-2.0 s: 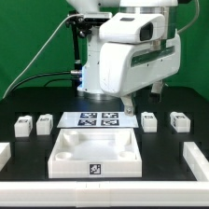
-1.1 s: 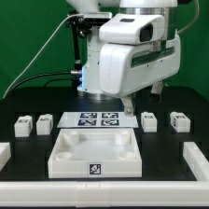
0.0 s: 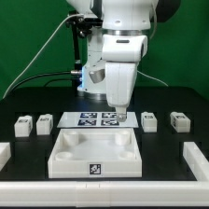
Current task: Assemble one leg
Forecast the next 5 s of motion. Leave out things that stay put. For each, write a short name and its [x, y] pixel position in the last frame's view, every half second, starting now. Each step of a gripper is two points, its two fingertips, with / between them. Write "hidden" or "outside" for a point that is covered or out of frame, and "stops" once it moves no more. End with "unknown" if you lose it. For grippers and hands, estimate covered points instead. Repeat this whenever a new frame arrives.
white square tabletop: [96, 153] [96, 153] [96, 153] [96, 153] [96, 153] [96, 153] [108, 153] [137, 160] [148, 162] stops
gripper: [122, 119]/[125, 108] [118, 122]/[118, 110] [104, 134]/[103, 120] [104, 141]/[104, 127] [104, 135]/[104, 131] [104, 134]/[104, 133] [117, 135]/[117, 134] [148, 143]/[148, 142] [151, 145]/[151, 143] [152, 151]/[149, 138] [154, 146]/[152, 132]

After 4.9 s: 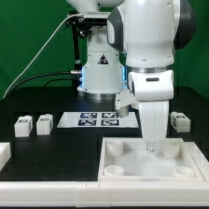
gripper: [152, 150]/[150, 136] [156, 125]/[157, 114] [150, 125]/[162, 115] [159, 123]/[187, 117] [172, 121]/[201, 117] [170, 120]/[198, 117] [169, 122]/[196, 119] [167, 127]/[194, 124] [167, 126]/[193, 123] [174, 125]/[185, 124] [174, 121]/[186, 119]

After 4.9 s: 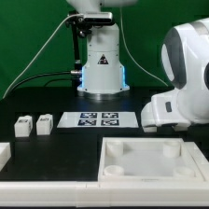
white table leg with markers: [179, 121] [180, 110] [181, 100] [176, 97] [176, 99] [176, 106] [178, 112] [180, 120] [182, 134] [185, 145] [186, 148]
gripper: [174, 123]/[186, 122] [172, 95]/[185, 93] [174, 103]/[187, 101] [169, 94]/[183, 92] [169, 94]/[184, 91] [168, 102]/[184, 99] [171, 104]/[187, 101] [167, 113]/[184, 110] [174, 127]/[192, 123] [174, 136]/[192, 133] [176, 143]/[193, 139]

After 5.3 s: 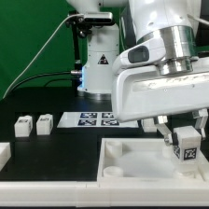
gripper: [176, 144]/[194, 141] [169, 145]/[201, 139] [165, 146]/[204, 139] [166, 145]/[206, 138] [165, 139]/[204, 129] [168, 142]/[207, 131] [175, 145]/[200, 139] [177, 144]/[196, 140] [177, 141]/[195, 144] [185, 139]/[196, 147] [189, 139]/[196, 149]

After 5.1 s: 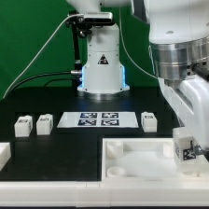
gripper: [189, 139]/[197, 149] [178, 138]/outside [162, 146]/[206, 146] [172, 146]/outside [180, 145]/[200, 142] [177, 144]/[198, 144] [183, 141]/[197, 147] [188, 142]/[200, 150] [175, 141]/outside [172, 145]/outside [167, 151]/[206, 143]

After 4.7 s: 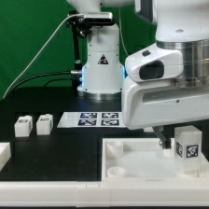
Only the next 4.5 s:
gripper: [170, 149]/outside [174, 150]/[198, 145] [175, 149]/[193, 146] [178, 147]/[195, 150] [181, 146]/[191, 153] [169, 144]/[202, 155] [170, 148]/outside [171, 151]/outside [180, 150]/[198, 148] [180, 149]/[199, 149]

